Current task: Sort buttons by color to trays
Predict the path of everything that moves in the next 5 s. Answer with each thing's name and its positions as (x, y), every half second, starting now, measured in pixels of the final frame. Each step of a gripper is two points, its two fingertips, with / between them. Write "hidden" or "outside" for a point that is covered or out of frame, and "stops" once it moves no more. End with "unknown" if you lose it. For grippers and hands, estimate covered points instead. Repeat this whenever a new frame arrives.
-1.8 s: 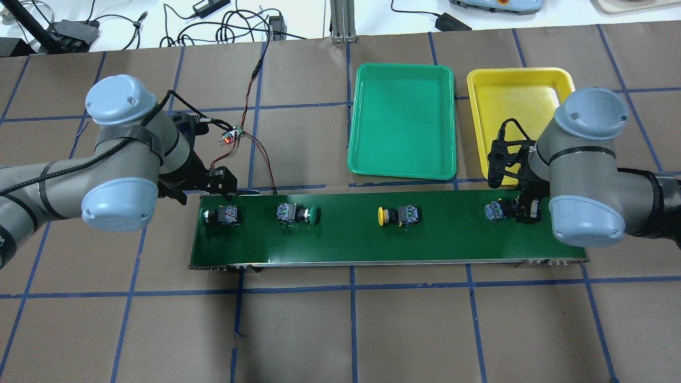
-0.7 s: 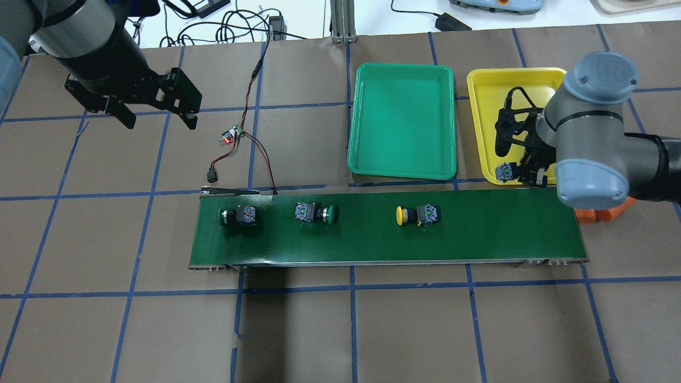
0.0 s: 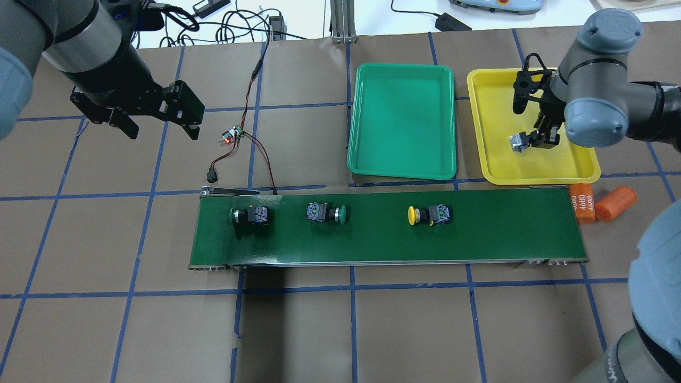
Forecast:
yellow push button: (531, 140) hidden hidden hidden hidden hidden hidden hidden hidden (544, 154) (544, 154)
yellow push button: (430, 215) (438, 215) (446, 214) (452, 214) (464, 214) (474, 214) (483, 213) (488, 208) (496, 186) (512, 153) (514, 156)
green push button: (327, 213) (335, 213) (343, 213) (349, 213) (361, 213) (371, 212) (379, 212) (388, 212) (397, 211) (406, 211) (415, 211)
green push button: (250, 216) (258, 216) (266, 215) (271, 215) (283, 215) (293, 215) (303, 214) (311, 214) (320, 214) (329, 214) (338, 214)
robot's right gripper: (543, 140)/(546, 125) (542, 149)/(545, 126) (528, 178)/(529, 153) (509, 215)/(508, 180) (505, 211)/(505, 173) (502, 215)/(501, 178) (500, 224)/(499, 190) (500, 214)/(499, 198) (504, 192)/(504, 176) (523, 159)/(524, 143) (527, 157)/(529, 137)

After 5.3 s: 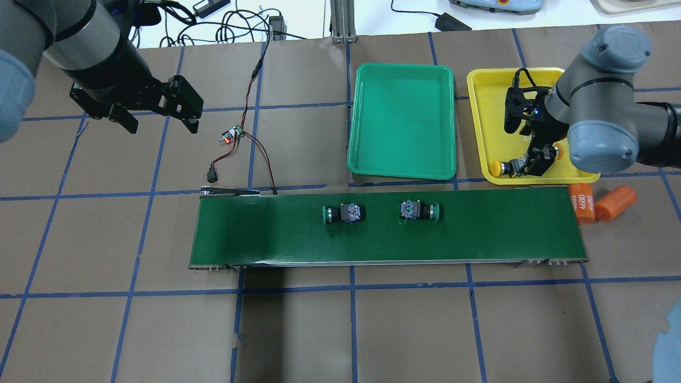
green push button: (420, 211) (429, 211) (436, 211) (447, 210) (455, 210) (464, 210) (471, 210) (479, 209) (488, 209) (494, 209) (469, 152)
green push button: (343, 214) (351, 214) (358, 213) (368, 213) (377, 213) (385, 213) (392, 213) (400, 212) (410, 212) (419, 212) (428, 211)
robot's right gripper: (528, 166)/(531, 133) (524, 192)/(525, 157) (513, 219)/(513, 183) (510, 224)/(510, 187) (509, 223)/(508, 185) (509, 223)/(508, 185) (508, 223)/(507, 186) (507, 223)/(507, 186) (506, 221)/(506, 190) (504, 212)/(504, 198) (483, 177)/(483, 164)

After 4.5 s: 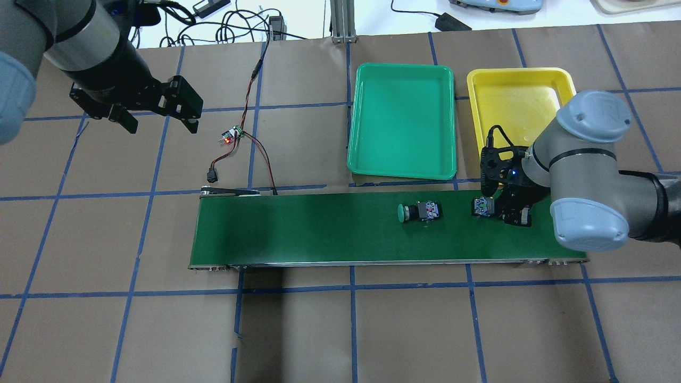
green push button: (494, 209) (469, 152) (446, 100) (437, 98) (428, 96) (419, 95) stops
green push button: (419, 212) (428, 211) (436, 211) (445, 211) (454, 211) (464, 211) (472, 211) (475, 206) (456, 177) (437, 148) (412, 130)
robot's right gripper: (504, 211)/(504, 198) (482, 177)/(483, 163) (460, 102)/(461, 88) (454, 91)/(454, 70) (460, 116)/(459, 81) (497, 171)/(493, 135) (510, 229)/(505, 190) (501, 231)/(496, 192) (491, 222)/(489, 200) (469, 187)/(468, 170) (422, 110)/(420, 93)

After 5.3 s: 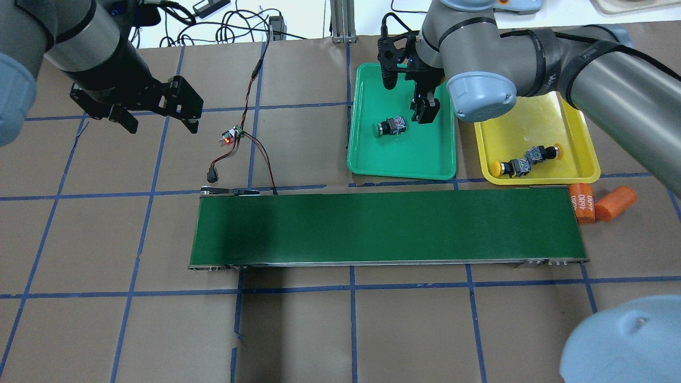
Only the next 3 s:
robot's right gripper: (423, 113)/(418, 78) (437, 113)/(435, 73) (471, 137)/(467, 87) (471, 145)/(475, 96) (458, 134)/(497, 99) (455, 123)/(517, 117) (463, 122)/(527, 125)

